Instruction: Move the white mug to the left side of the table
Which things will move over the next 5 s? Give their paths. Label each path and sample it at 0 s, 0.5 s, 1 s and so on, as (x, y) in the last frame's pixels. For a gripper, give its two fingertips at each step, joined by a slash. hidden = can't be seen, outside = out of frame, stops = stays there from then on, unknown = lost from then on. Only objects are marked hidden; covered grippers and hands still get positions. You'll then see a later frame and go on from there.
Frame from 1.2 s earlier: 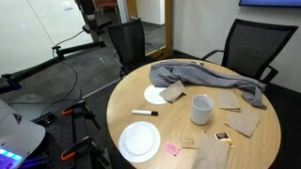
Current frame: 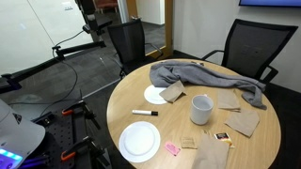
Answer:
gripper: (95, 30)/(90, 24) (113, 23)/(105, 18) (141, 23)/(131, 18) (168, 31)/(153, 28) (191, 47)/(168, 44) (198, 62)/(173, 58) (195, 66)/(171, 62) (195, 81)/(173, 76) (203, 91)/(180, 87) (198, 98)/(177, 93) (198, 98)/(179, 95)

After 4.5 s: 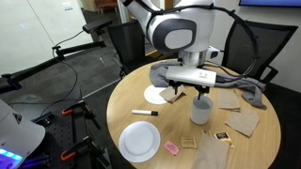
white mug: (201, 109) (201, 109) (201, 109) (201, 109) (201, 108) (198, 107) (188, 107) (175, 106) (173, 106) stops
gripper: (198, 98)/(177, 94) (198, 98)/(179, 95) (201, 100)/(183, 97) (198, 102)/(186, 100) (194, 102)/(192, 102) (192, 102)/(190, 102) (181, 102)/(179, 101) (167, 102)/(163, 101) (166, 101)/(153, 97) (168, 87)/(151, 84) (164, 71)/(145, 67)

